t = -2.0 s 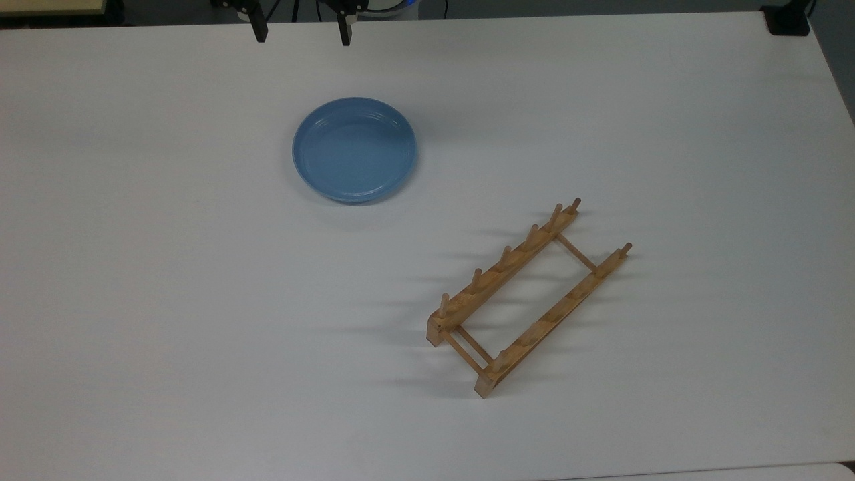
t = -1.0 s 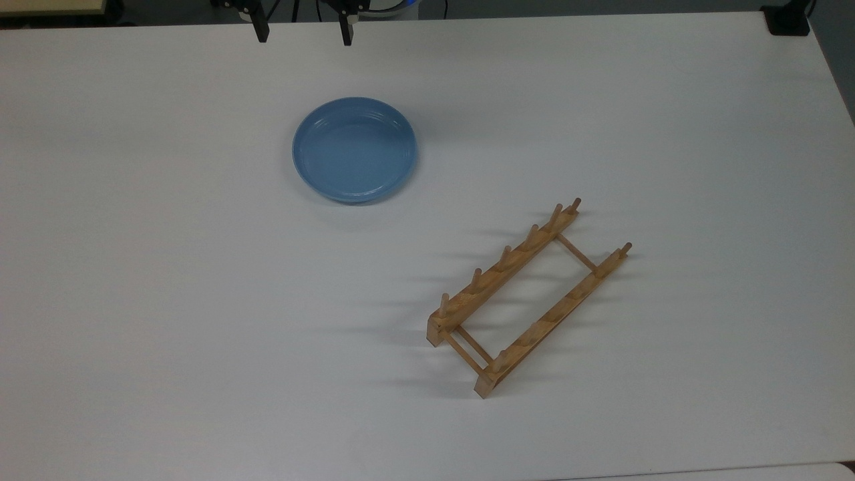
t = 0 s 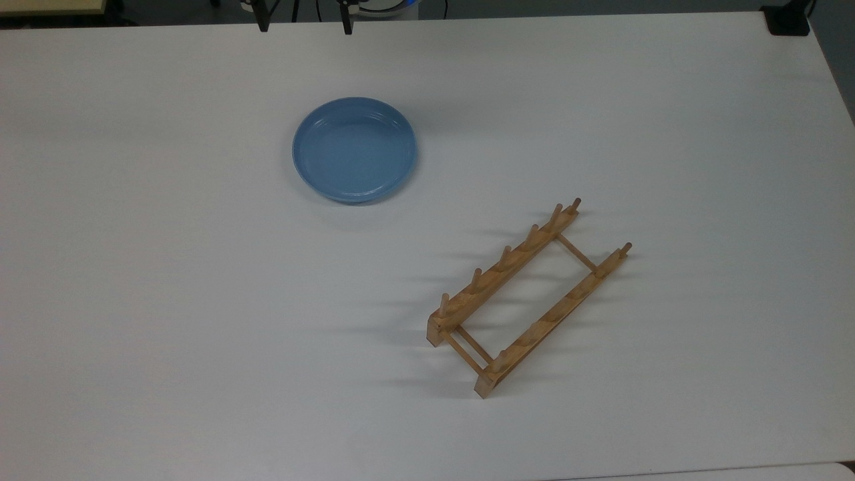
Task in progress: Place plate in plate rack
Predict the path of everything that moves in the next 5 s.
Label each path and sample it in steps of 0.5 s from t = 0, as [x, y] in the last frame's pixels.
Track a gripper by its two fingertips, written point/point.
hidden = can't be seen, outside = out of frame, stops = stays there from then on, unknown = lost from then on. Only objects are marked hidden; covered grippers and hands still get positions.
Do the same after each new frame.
blue plate: [354, 150] [354, 150] [354, 150] [354, 150] [355, 149] [357, 156] [360, 178] [361, 186] [431, 165] [496, 167] [534, 178]
gripper: [272, 27]/[347, 30] [238, 6]/outside [209, 62]/[278, 54] [249, 148]/[306, 144] [280, 179]/[322, 177] [302, 184]/[312, 184] [302, 187]/[307, 187] [291, 181]/[295, 181] [339, 147]/[343, 147] [416, 133]/[420, 134] [450, 134]/[454, 135]

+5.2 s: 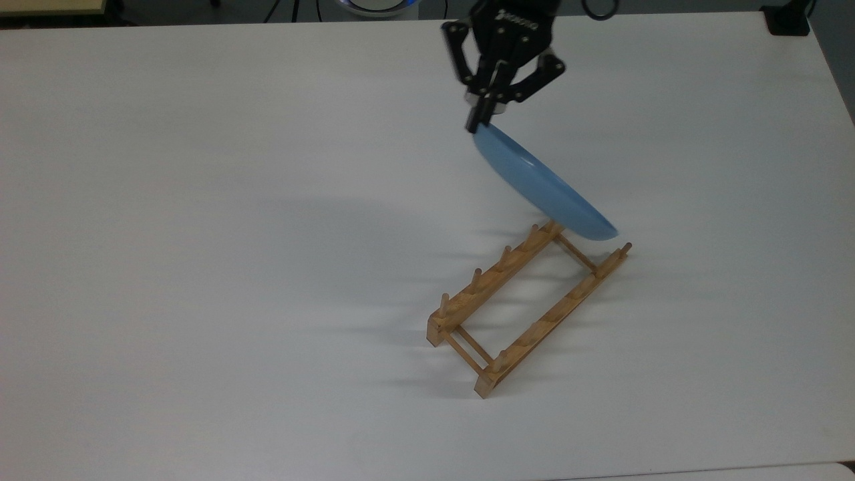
blue plate: [545, 182] [590, 196] [617, 208] [616, 220] [604, 228] [585, 235] [578, 236] stops
gripper: [470, 130]/[474, 131] [526, 141]/[530, 143] [560, 159]/[563, 161] [561, 169]/[564, 171] [549, 181]/[552, 183] [548, 189]/[556, 194] [537, 172]/[580, 196] [539, 144]/[606, 175] [521, 66]/[595, 95] outside/[511, 19] outside

